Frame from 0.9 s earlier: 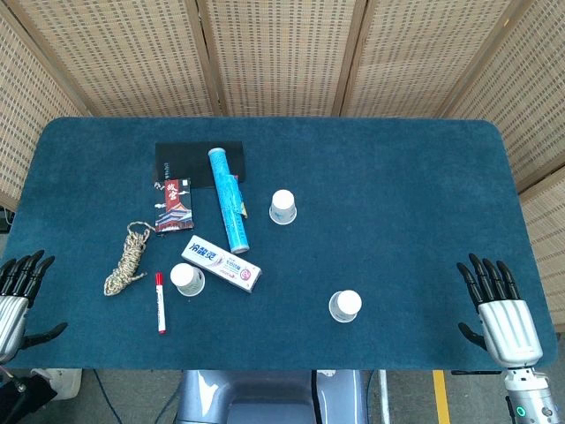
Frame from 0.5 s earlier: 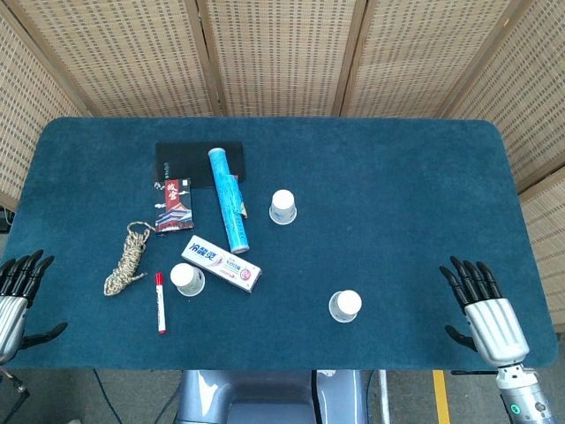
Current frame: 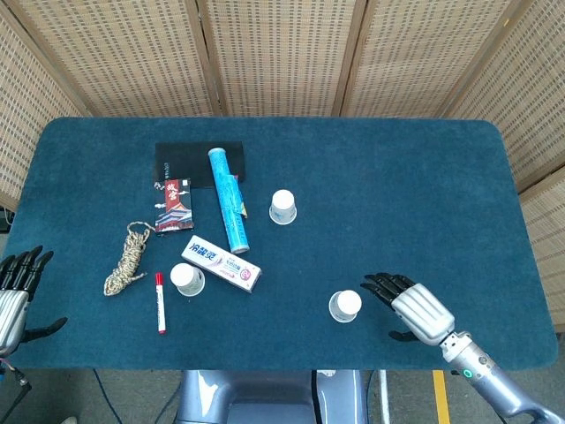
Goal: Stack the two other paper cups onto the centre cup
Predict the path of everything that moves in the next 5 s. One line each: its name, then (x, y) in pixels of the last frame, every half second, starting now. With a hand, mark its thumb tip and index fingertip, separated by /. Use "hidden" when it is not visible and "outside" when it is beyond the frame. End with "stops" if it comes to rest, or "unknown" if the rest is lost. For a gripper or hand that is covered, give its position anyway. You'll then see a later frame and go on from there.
white paper cup: (345, 306) (345, 306) (344, 308) (328, 259) (303, 210) (288, 199) (282, 202) stops
left robot hand: (67, 319)/(53, 252) (67, 317)/(54, 251) (67, 317)/(54, 251) (66, 316)/(52, 249) (62, 307)/(45, 242) (59, 305)/(40, 240) (56, 303)/(35, 238) (57, 303)/(38, 238) (70, 307)/(57, 241) (119, 301)/(137, 244) (150, 294)/(179, 252)
right robot hand: (389, 334)/(360, 284) (366, 325)/(336, 283) (355, 321)/(338, 291) (338, 272)/(323, 242) (310, 222)/(297, 189) (295, 212)/(282, 178) (289, 215)/(269, 169) (303, 216)/(278, 159) (378, 234)/(351, 183) (425, 288)/(414, 231) (443, 306)/(438, 247)

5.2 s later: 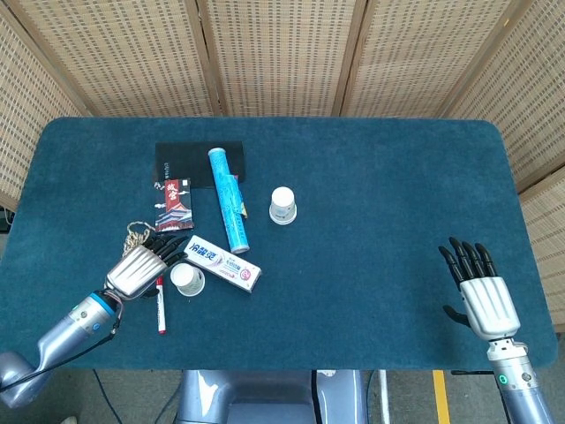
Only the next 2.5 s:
white paper cup: (187, 279) (187, 282) (208, 253) (245, 209) (273, 192) (281, 195)
left robot hand: (159, 291)/(187, 255) (173, 290)/(194, 265) (193, 263)/(211, 229) (232, 220)/(249, 183) (262, 202)/(276, 167) (271, 202)/(289, 157)
right robot hand: (444, 307)/(440, 247) (445, 307)/(441, 246) (447, 305)/(444, 245) (451, 303)/(452, 242) (456, 300)/(458, 238) (458, 298)/(461, 236)

